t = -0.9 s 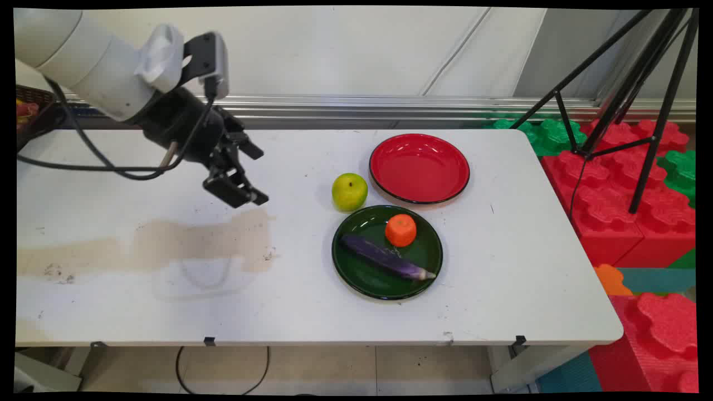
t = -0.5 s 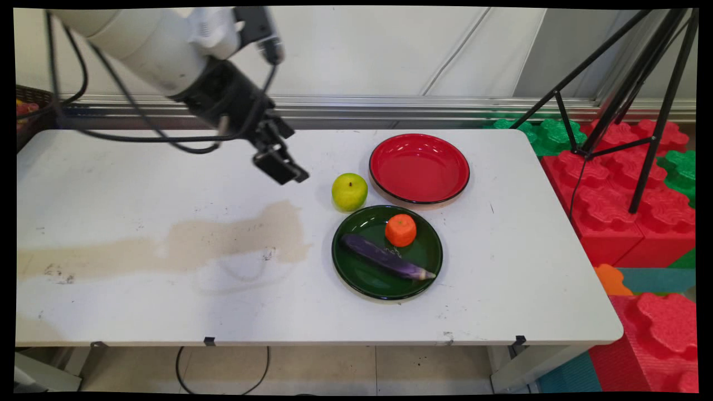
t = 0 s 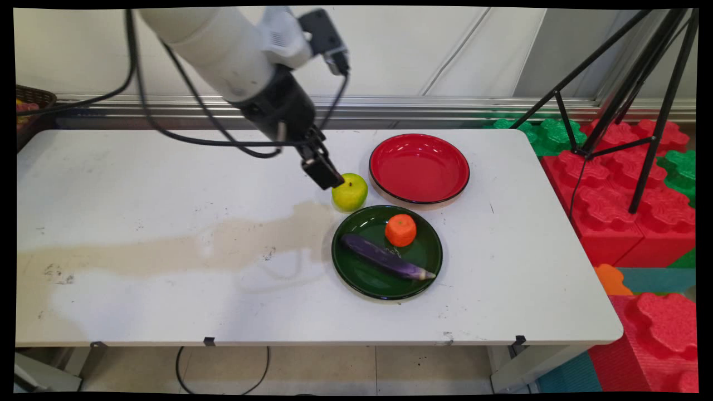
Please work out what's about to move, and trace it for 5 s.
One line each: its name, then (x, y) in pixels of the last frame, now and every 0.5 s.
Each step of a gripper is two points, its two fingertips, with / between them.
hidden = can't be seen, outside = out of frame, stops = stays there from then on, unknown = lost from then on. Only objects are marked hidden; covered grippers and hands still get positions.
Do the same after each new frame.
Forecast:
orange carrot piece: (401, 231) (401, 231) (401, 231) (401, 231) (400, 231) (399, 232) (401, 205) (404, 165) (408, 125) (408, 126) (404, 142)
robot gripper: (339, 184)/(322, 138) (366, 205)/(346, 158) (382, 223)/(364, 177) (400, 236)/(382, 193) (412, 243)/(392, 205) (412, 241)/(397, 216) (414, 212)/(400, 193) (418, 171)/(404, 153) (422, 130)/(408, 113) (421, 131)/(409, 114) (416, 148)/(404, 131)

